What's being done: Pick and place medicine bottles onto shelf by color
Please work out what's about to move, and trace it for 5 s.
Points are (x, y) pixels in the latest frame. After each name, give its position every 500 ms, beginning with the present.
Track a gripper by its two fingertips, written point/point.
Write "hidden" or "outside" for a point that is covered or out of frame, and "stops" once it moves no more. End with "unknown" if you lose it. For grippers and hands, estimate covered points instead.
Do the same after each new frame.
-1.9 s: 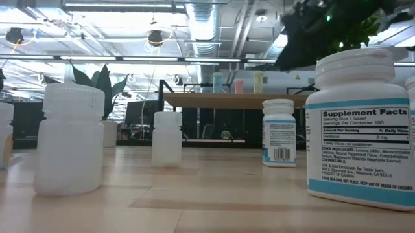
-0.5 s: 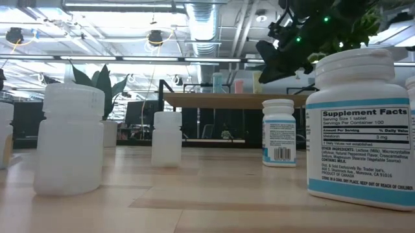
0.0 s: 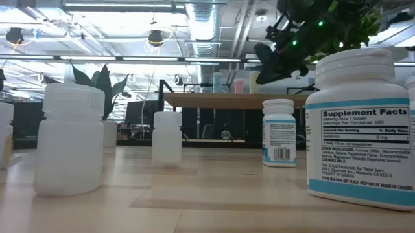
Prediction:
yellow pill bottle: (255, 82) (247, 83) stops
robot's left gripper: outside outside outside (187, 25)/(184, 18) (193, 42)/(193, 42) (204, 59)/(204, 59) (202, 78)/(202, 78) (211, 80)/(211, 80) (216, 85)/(216, 85) stops
robot's right gripper: (256, 82)/(260, 82) (249, 87)/(253, 87) (253, 66)/(257, 68) (297, 20)/(301, 24) (316, 5)/(318, 11) (322, 4)/(325, 10) (322, 5)/(324, 11) (322, 3)/(324, 10) stops

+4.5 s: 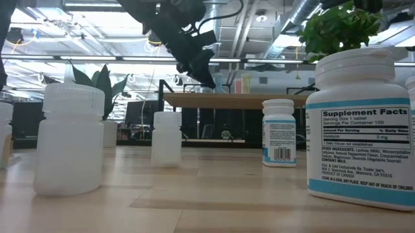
robot's left gripper: (214, 87)/(214, 87) (214, 85)/(214, 85) (217, 82)/(217, 82) (226, 79)/(226, 79) (232, 70)/(232, 70) (153, 42)/(153, 42) (73, 27)/(53, 6) (25, 4)/outside outside (1, 118)/outside (1, 126)/outside
robot's right gripper: (320, 1)/(322, 8) (320, 1)/(322, 8) (320, 1)/(323, 8) outside/(322, 5) outside/(325, 0) outside (354, 10)/(352, 23) (364, 2)/(358, 30) stops

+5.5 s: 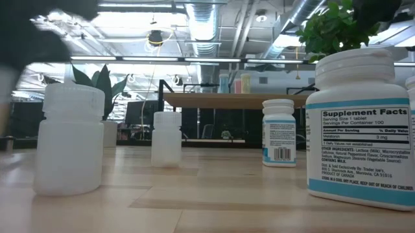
translucent white bottle: (1, 102) (127, 55) (179, 57) (185, 78) (187, 83) stops
white bottle with blue label: (414, 120) (414, 120) (414, 120) (414, 120) (414, 120) (414, 120) (414, 120) (414, 120) (414, 120) (406, 115) hidden
robot's left gripper: (1, 92)/outside (163, 21)/(162, 12) (175, 56)/(177, 53) (188, 74)/(189, 72) (187, 81)/(188, 79) (193, 70)/(195, 65) (186, 26)/(185, 14) (190, 14)/outside stops
robot's right gripper: (368, 3)/(361, 30) (368, 4)/(361, 31) (366, 4)/(361, 31) (348, 7)/(348, 33) (349, 7)/(348, 33) (349, 7)/(349, 33) (410, 0)/(396, 32) outside outside outside/(409, 107) (357, 92)/(356, 112)

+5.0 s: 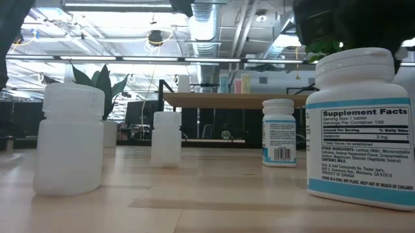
white bottle with blue label: hidden hidden hidden hidden hidden (293, 63) (273, 72) (264, 83) (268, 84) stops
robot's left gripper: (190, 16)/(185, 2) (190, 16)/(185, 2) (190, 16)/(185, 2) (190, 15)/(185, 2) (190, 15)/(185, 2) (190, 16)/(185, 2) (190, 16)/(185, 2) (190, 16)/(185, 2) (190, 16)/(185, 2) (190, 16)/(185, 2) outside
robot's right gripper: (357, 92)/(356, 112) (347, 105)/(352, 114) (336, 105)/(350, 120) (331, 105)/(346, 120) (328, 90)/(337, 100) (287, 44)/(294, 52) (267, 62)/(274, 65) (262, 77)/(267, 79) (265, 77)/(274, 80) (260, 57)/(269, 61) outside/(287, 6)

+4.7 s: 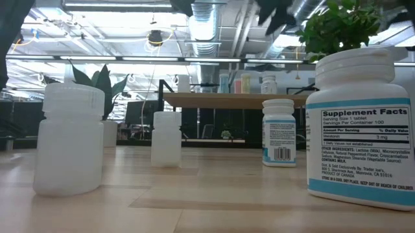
translucent white bottle: (167, 139) (167, 139) (167, 139) (167, 139) (167, 139) (167, 121) (172, 76) (185, 61) (183, 77) (182, 83) (178, 83)
robot's left gripper: (190, 15)/(185, 1) outside (124, 53)/(106, 35) (150, 103)/(132, 94) (172, 129)/(150, 127) (177, 128)/(162, 127) (185, 53)/(179, 48) (187, 60)/(186, 58) (185, 78)/(183, 77) (185, 80)/(183, 79) (181, 81)/(180, 79)
robot's right gripper: (258, 30)/(266, 39) outside/(329, 11) (370, 29)/(364, 52) (364, 58)/(360, 76) (367, 54)/(363, 73) (368, 55)/(364, 74) (367, 54)/(363, 73) (366, 54)/(362, 73) (365, 54)/(362, 73) stops

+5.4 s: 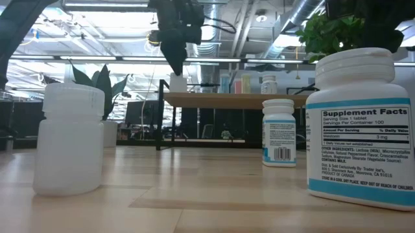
white bottle with blue label: (279, 133) (279, 133) (279, 133) (279, 133) (279, 133) (279, 133) (279, 133) (276, 109) (272, 85) (269, 60) (273, 68)
robot's left gripper: (180, 79)/(178, 76) (190, 36)/(187, 29) outside outside outside outside outside outside outside outside outside
robot's right gripper: (363, 54)/(361, 73) (354, 72)/(334, 84) (310, 84)/(296, 96) (291, 69)/(282, 80) (288, 64)/(281, 81) (289, 56)/(278, 77) (283, 79)/(270, 92) (288, 112)/(274, 117) (283, 111)/(273, 116) (272, 47)/(273, 55) (270, 54)/(276, 59)

